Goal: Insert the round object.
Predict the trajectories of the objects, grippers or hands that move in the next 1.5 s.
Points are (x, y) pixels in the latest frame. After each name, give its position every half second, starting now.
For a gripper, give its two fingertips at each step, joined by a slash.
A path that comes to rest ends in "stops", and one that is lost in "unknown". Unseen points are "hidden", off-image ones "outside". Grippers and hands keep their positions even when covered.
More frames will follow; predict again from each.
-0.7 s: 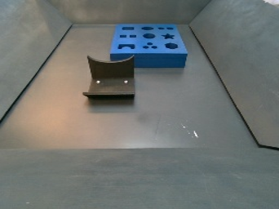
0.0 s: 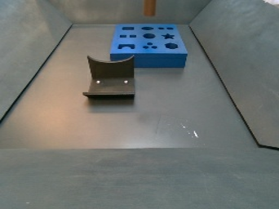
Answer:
brown round peg: (150, 2) (151, 12) (150, 18) (149, 24)
robot gripper: outside (144, 2)/(159, 2) (143, 11)/(158, 10) (142, 18)/(157, 17)

